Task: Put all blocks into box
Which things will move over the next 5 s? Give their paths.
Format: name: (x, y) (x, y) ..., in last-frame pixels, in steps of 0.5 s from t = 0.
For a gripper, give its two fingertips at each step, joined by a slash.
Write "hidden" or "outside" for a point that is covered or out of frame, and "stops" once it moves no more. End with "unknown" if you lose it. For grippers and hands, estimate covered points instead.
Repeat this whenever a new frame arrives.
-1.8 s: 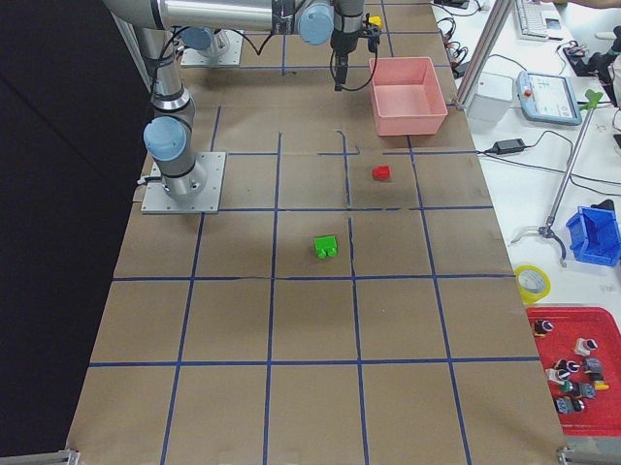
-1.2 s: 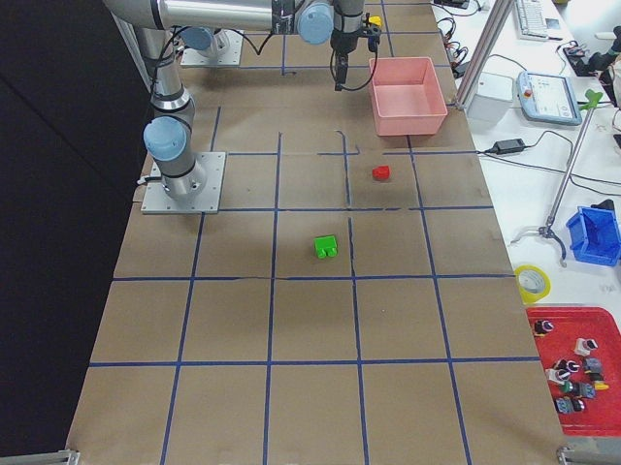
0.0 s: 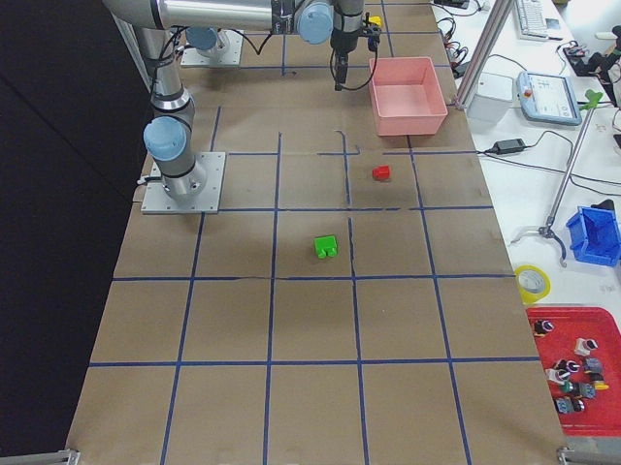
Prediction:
robot's left gripper: outside outside outside outside outside outside outside/(324, 6) (314, 8)/(324, 15) (313, 12)/(323, 19) stops
robot's right gripper: (338, 71)/(338, 90) (338, 72)/(338, 91) (343, 86)/(346, 106) (348, 138)/(355, 163) (345, 182)/(350, 206) (335, 210)/(340, 235) (331, 226)/(335, 250) (329, 232)/(333, 257) (326, 233)/(331, 258) (325, 237)/(330, 258) (325, 239)/(329, 255)

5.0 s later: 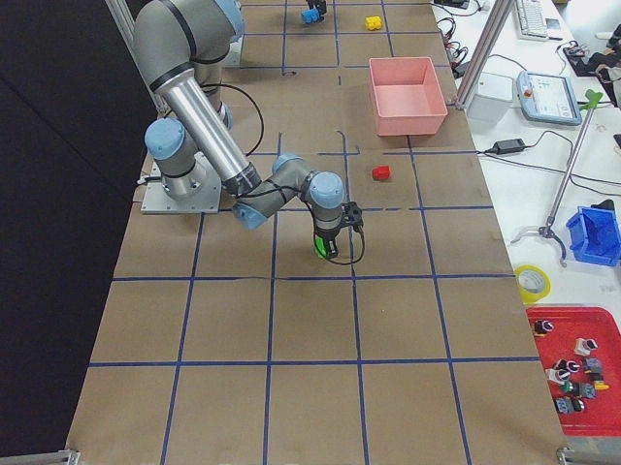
green block: (325, 246) (353, 207) (381, 168) (401, 135) (406, 115) (410, 95) stops
blue block: (311, 15) (311, 14) (311, 13) (310, 13) hidden hidden hidden hidden hidden (395, 63) (393, 83)
robot's left gripper: (313, 15)/(322, 23) (314, 16)/(322, 23) (314, 15)/(321, 21) (315, 11)/(322, 16) outside outside outside outside (396, 33)/(398, 41) (401, 64)/(403, 73) (407, 62)/(409, 75)
robot's right gripper: (325, 239)/(329, 255) (349, 218)/(356, 235) (393, 156)/(399, 171) (415, 91)/(420, 105) (417, 62)/(421, 75) (415, 56)/(421, 75) (415, 59)/(422, 78) (411, 79)/(419, 99) (399, 125)/(405, 146) (393, 151)/(399, 171) (379, 161)/(383, 180)

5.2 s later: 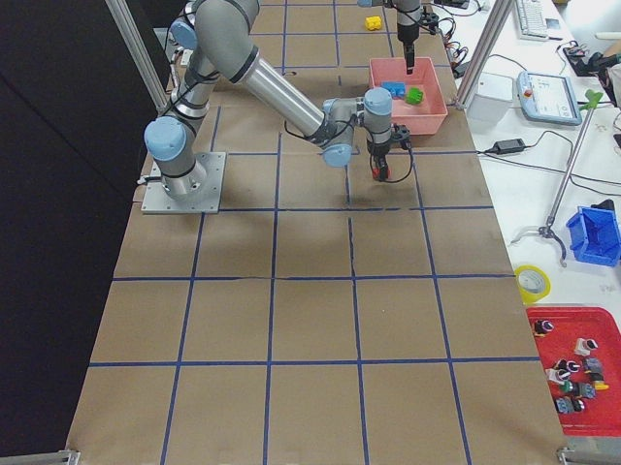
red block: (381, 172) (381, 172) (384, 152) (388, 122) (393, 92) (393, 91) (391, 104) (390, 113) hidden hidden hidden
yellow block: (374, 22) (374, 22) hidden hidden hidden hidden hidden hidden hidden (373, 18) (385, 10)
robot's left gripper: (409, 58)/(411, 72) (409, 22)/(414, 34) outside outside outside (367, 10)/(379, 17) (369, 17)/(381, 25) (367, 22)/(379, 29) (367, 24)/(377, 30) (368, 21)/(376, 26) outside/(382, 3)
robot's right gripper: (376, 162)/(381, 180) (378, 161)/(383, 180) (379, 170)/(381, 177) (392, 141)/(395, 148) (393, 86)/(394, 93) (399, 64)/(400, 72) (398, 63)/(400, 74) (397, 58)/(399, 78) (393, 56)/(395, 76) (361, 34)/(366, 53) (320, 51)/(324, 70)

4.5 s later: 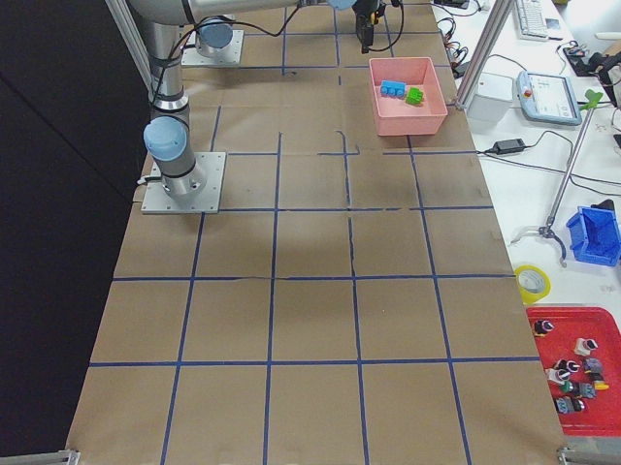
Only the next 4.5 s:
yellow block: (373, 18) (385, 10) (397, 1) (399, 26) (401, 52) (399, 78) (395, 96) stops
robot's left gripper: (368, 21)/(376, 26) outside/(382, 3) (392, 1)/(398, 8) (397, 33)/(401, 40) (399, 65)/(402, 73) (400, 61)/(405, 74) (390, 24)/(395, 37) outside/(363, 6) outside outside
robot's right gripper: (361, 34)/(366, 53) (320, 51)/(324, 70) (306, 58)/(309, 77) (306, 57)/(308, 76) (308, 56)/(310, 75) (311, 51)/(314, 70) stops

